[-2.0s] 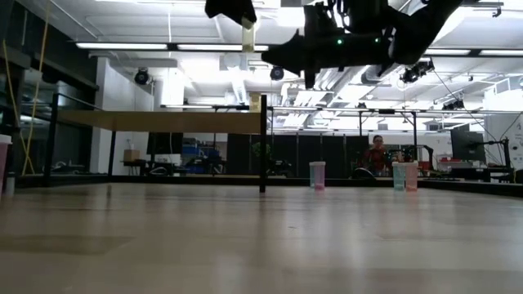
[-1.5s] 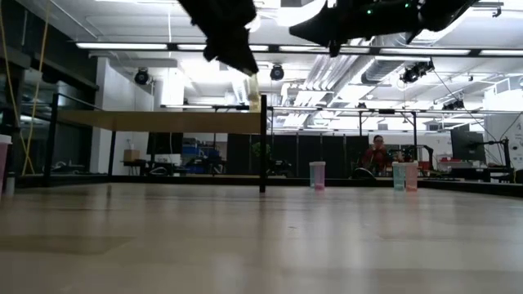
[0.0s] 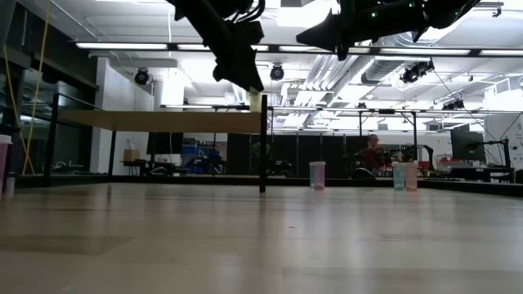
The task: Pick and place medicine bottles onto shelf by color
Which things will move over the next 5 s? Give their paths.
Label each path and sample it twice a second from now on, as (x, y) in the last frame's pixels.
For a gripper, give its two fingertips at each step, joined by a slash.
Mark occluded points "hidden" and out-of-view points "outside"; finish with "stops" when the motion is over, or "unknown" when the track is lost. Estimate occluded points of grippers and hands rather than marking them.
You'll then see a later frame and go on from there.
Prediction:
robot's left gripper: (257, 93)/(261, 91) (255, 92)/(258, 91) (255, 92)/(258, 91) (255, 92)/(258, 91) (253, 93)/(260, 90) (250, 79)/(256, 74) (237, 22)/(241, 11) (204, 23)/(202, 6) (199, 22)/(196, 3) (203, 27)/(202, 10) (203, 26)/(202, 10)
robot's right gripper: (296, 40)/(296, 40) (296, 40)/(296, 40) (296, 40)/(296, 40) (296, 40)/(296, 40) (296, 40)/(296, 40) (296, 40)/(296, 40) (299, 44)/(299, 44) (318, 44)/(318, 44) (350, 71)/(350, 71) (358, 62)/(358, 62) (360, 36)/(356, 46)

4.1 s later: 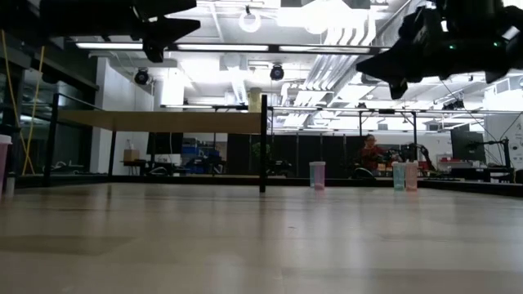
robot's right gripper: (356, 67)/(356, 67) (358, 62)/(358, 62) (365, 20)/(357, 38) outside outside outside outside outside outside outside outside

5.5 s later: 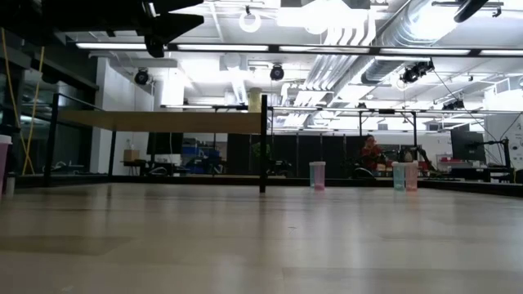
yellow medicine bottle: hidden hidden (355, 26) (300, 28) (265, 43) (262, 39) (258, 47) (254, 60) (250, 73) stops
robot's left gripper: (203, 17)/outside (203, 16)/outside (203, 16)/outside (204, 26)/(203, 9) (200, 24)/(203, 7) (209, 35)/(214, 19) (225, 45)/(232, 35) (234, 48)/(235, 48) (237, 61)/(237, 61) (238, 71)/(238, 71) (238, 72)/(238, 72)
robot's right gripper: outside outside outside (282, 17)/(284, 27) (269, 31)/(271, 36) (269, 19)/(268, 25) (262, 53)/(262, 57) (258, 56)/(259, 59) (255, 62)/(255, 64) stops

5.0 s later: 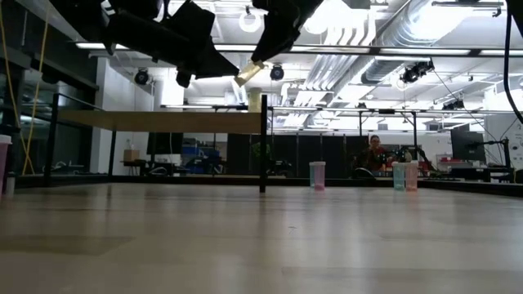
yellow medicine bottle: (249, 73) (253, 75) (248, 70) (235, 128) (222, 186) (215, 187) (210, 187) stops
robot's left gripper: (238, 72)/(238, 72) (237, 72)/(237, 72) (237, 73)/(237, 73) (239, 80)/(239, 80) (233, 82)/(233, 82) (216, 41)/(216, 41) (220, 36)/(220, 35) (217, 106)/(213, 99) (211, 167)/(199, 175) (205, 177)/(192, 185) (208, 177)/(195, 185)
robot's right gripper: (253, 60)/(254, 63) (256, 62)/(257, 65) (251, 57)/(252, 60) (246, 53)/(247, 57) (247, 54)/(248, 58) (274, 66)/(272, 71) (335, 74)/(333, 78) (341, 51)/(339, 56) stops

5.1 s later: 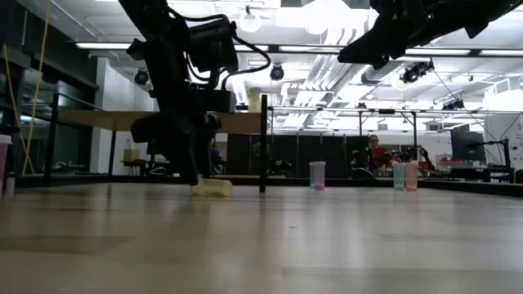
yellow medicine bottle: (211, 187) (210, 177) (209, 166) (214, 131) (242, 26) (247, 34) (246, 42) (246, 50) (245, 61) (240, 71) (239, 58)
robot's left gripper: (208, 177)/(195, 184) (206, 188)/(193, 198) (203, 189)/(197, 193) (201, 139)/(195, 141) (233, 32)/(230, 28) (237, 45)/(234, 43) (236, 48)/(233, 47) (238, 47)/(236, 46) (240, 51)/(239, 50) (234, 66)/(235, 67) (236, 45)/(236, 45)
robot's right gripper: (340, 55)/(338, 60) (340, 55)/(338, 60) (340, 55)/(338, 60) (333, 40)/(330, 46) (298, 23)/(295, 28) (254, 4)/(254, 5) (245, 26)/(245, 26) (248, 42)/(248, 42) (257, 43)/(257, 43) (291, 28)/(291, 28) (271, 59)/(271, 59)

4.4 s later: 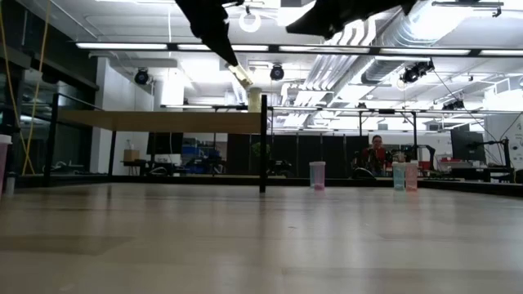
yellow medicine bottle: (240, 74) (239, 58) (239, 59) (241, 69) (245, 67) (246, 69) (246, 87) (253, 94) (252, 98) stops
robot's left gripper: (236, 64)/(236, 65) (235, 47)/(235, 47) (235, 50)/(235, 49) (238, 60)/(238, 60) (248, 54)/(248, 53) (254, 52)/(254, 50) (253, 78)/(253, 76) (257, 82)/(258, 81) (255, 85)/(256, 85) (255, 85)/(256, 85) (253, 76)/(255, 74)
robot's right gripper: (286, 30)/(286, 30) (280, 53)/(280, 53) (254, 66)/(254, 66) (254, 63)/(254, 63) (252, 74)/(252, 74) (252, 73)/(252, 73) (268, 59)/(268, 59) (272, 57)/(272, 57) stops

